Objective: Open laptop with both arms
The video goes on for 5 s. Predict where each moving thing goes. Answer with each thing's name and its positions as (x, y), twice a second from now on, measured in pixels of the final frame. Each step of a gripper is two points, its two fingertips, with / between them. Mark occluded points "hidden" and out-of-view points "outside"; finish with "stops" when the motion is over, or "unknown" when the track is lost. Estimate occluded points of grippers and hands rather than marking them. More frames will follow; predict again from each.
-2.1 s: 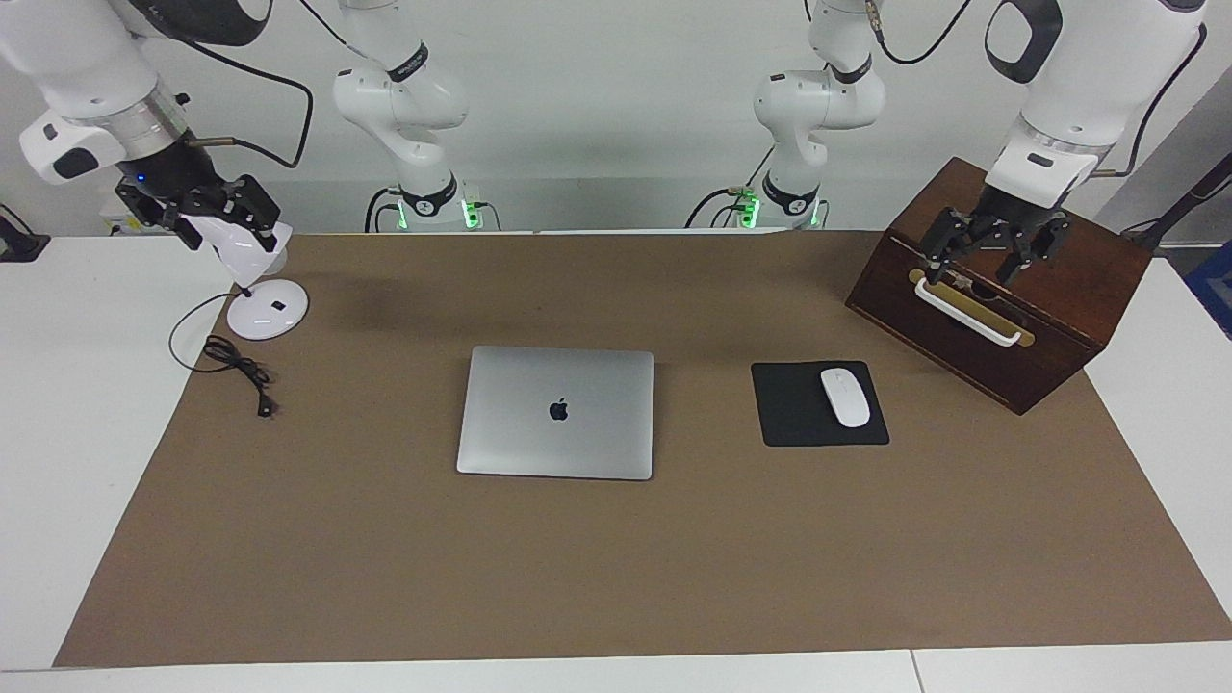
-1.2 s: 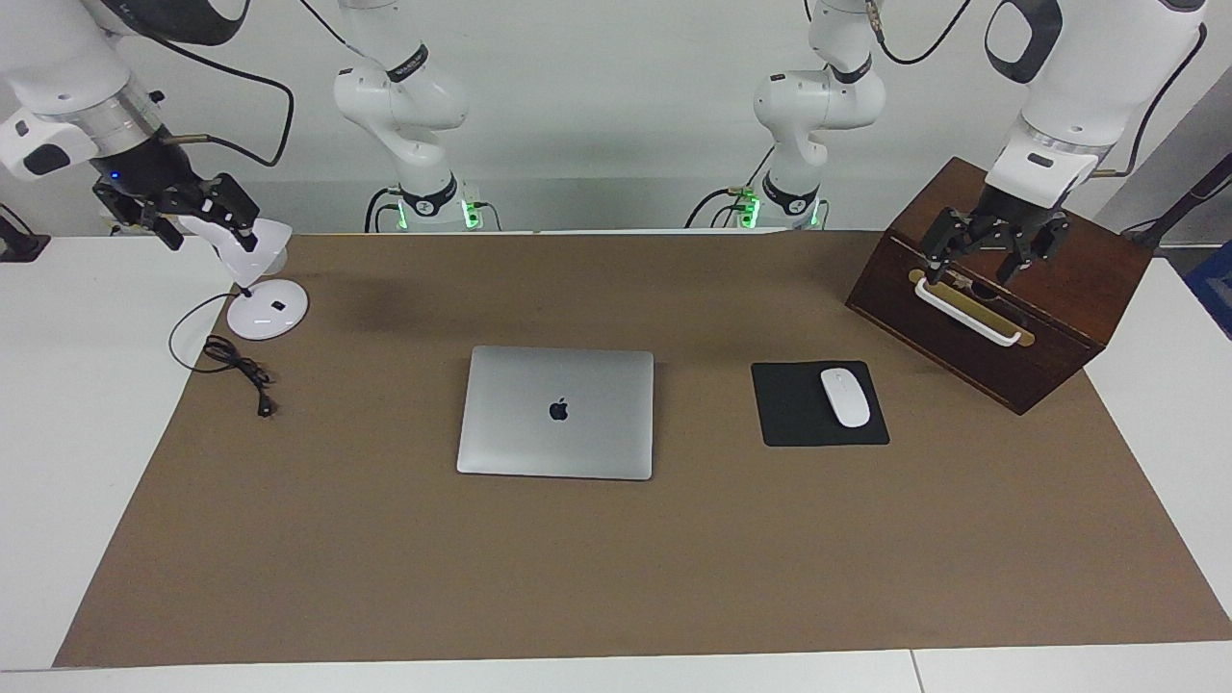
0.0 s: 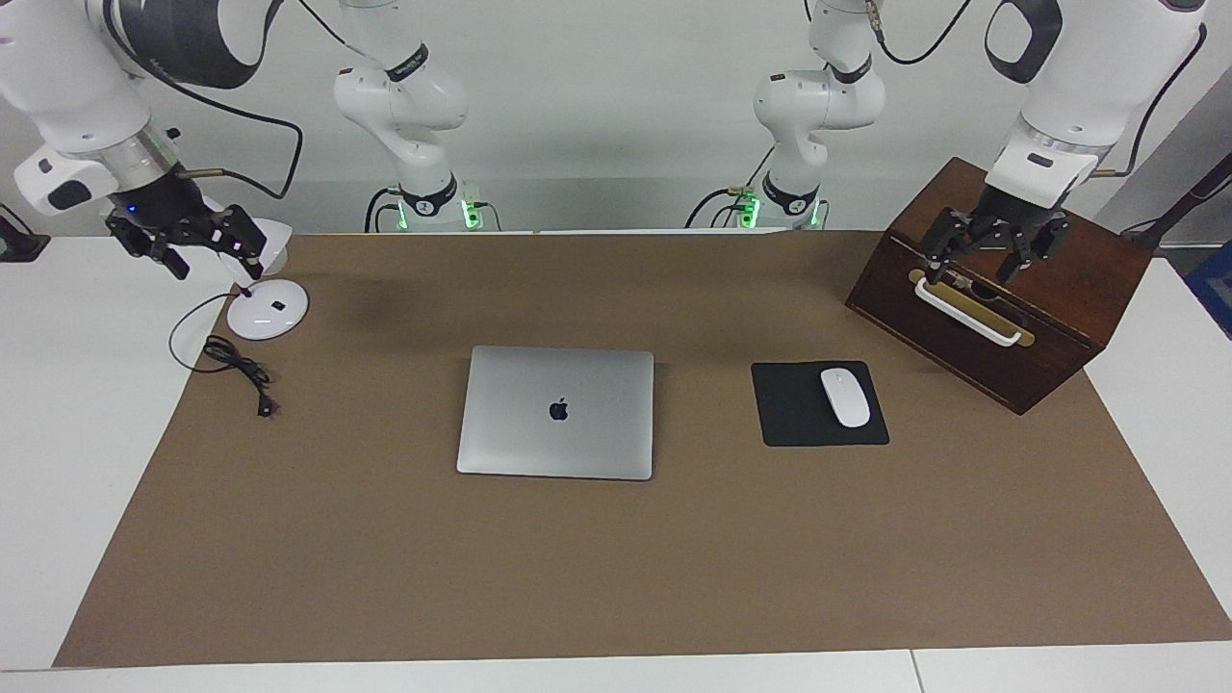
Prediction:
robot's left gripper: (935, 279)/(1000, 278) (935, 279)/(1000, 278) (932, 279)/(998, 278) (927, 280)/(991, 280) (927, 286)/(948, 285) (882, 316)/(883, 316) (803, 318)/(803, 318) (752, 318)/(753, 318) (710, 337)/(710, 337) (685, 347)/(686, 348) (659, 361)/(660, 361)
robot's right gripper: (186, 274)/(255, 274) (241, 313)/(298, 312) (336, 324)/(377, 332) (412, 334)/(438, 351) (456, 320)/(473, 341) (468, 306)/(474, 332) (492, 312)/(501, 335) (499, 323)/(507, 345) (513, 336)/(522, 359) (513, 344)/(521, 368) (514, 346)/(523, 370)

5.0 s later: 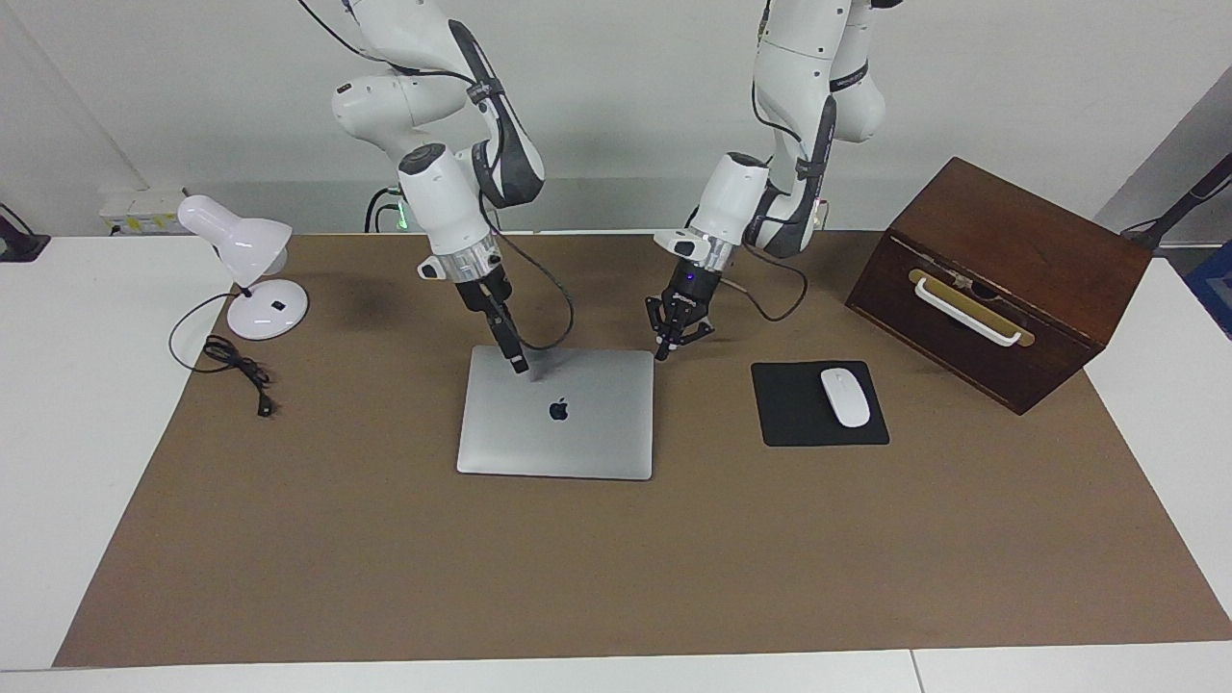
robot's left gripper: (660, 360)/(661, 361) (651, 368)/(651, 368) (641, 375)/(641, 375) stops
robot's right gripper: (514, 346)/(523, 370) (515, 349)/(524, 374) (516, 350)/(525, 375) (516, 350)/(525, 375) (516, 350)/(525, 375) (519, 354)/(528, 378) (526, 371)/(540, 392) (525, 392)/(546, 407) (507, 417)/(533, 427) (497, 427)/(525, 437) (525, 402)/(551, 418)

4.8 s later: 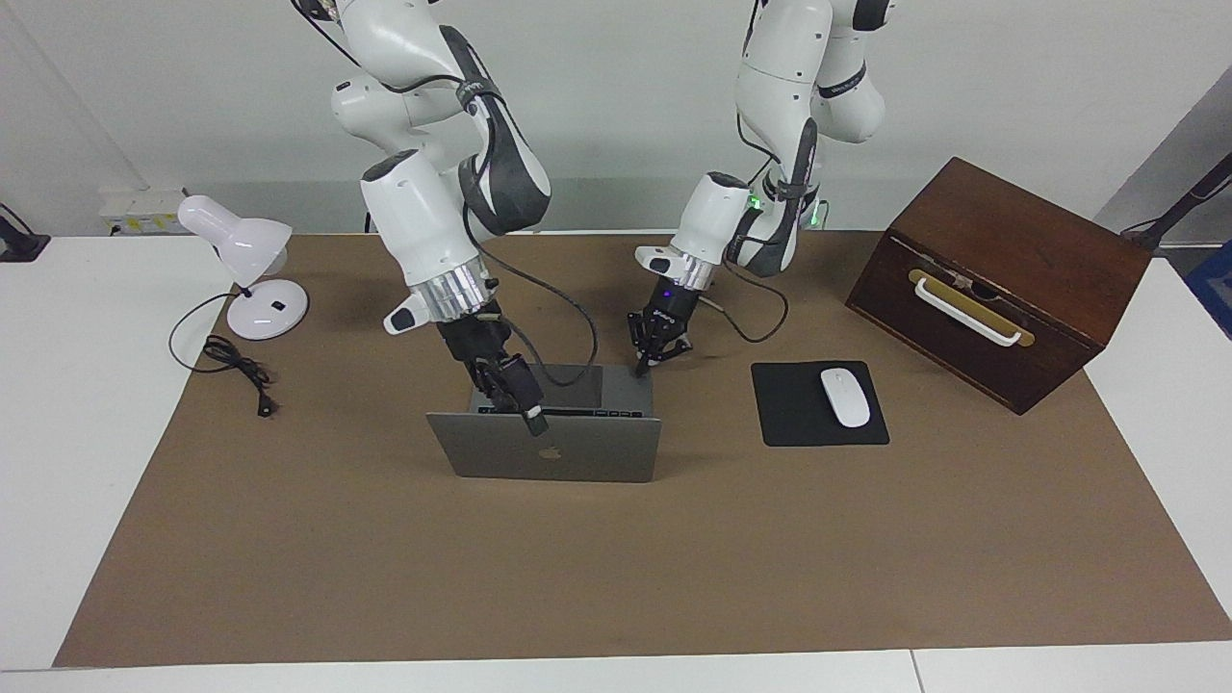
robot's left gripper: (640, 376)/(641, 376) (640, 376)/(641, 376) (645, 378)/(645, 379) (647, 378)/(647, 378) (681, 367)/(681, 367) (732, 356)/(732, 356) (790, 350)/(796, 351) (825, 334)/(872, 341) (875, 314)/(938, 317) (937, 273)/(1001, 272) (947, 264)/(1011, 262)
robot's right gripper: (512, 418)/(540, 431) (510, 378)/(539, 393) (429, 366)/(479, 374) (334, 300)/(393, 308) (227, 246)/(295, 253) (199, 247)/(270, 255) (196, 257)/(267, 265) (189, 260)/(262, 266) (194, 265)/(265, 271) (194, 266)/(266, 272) (198, 277)/(269, 283)

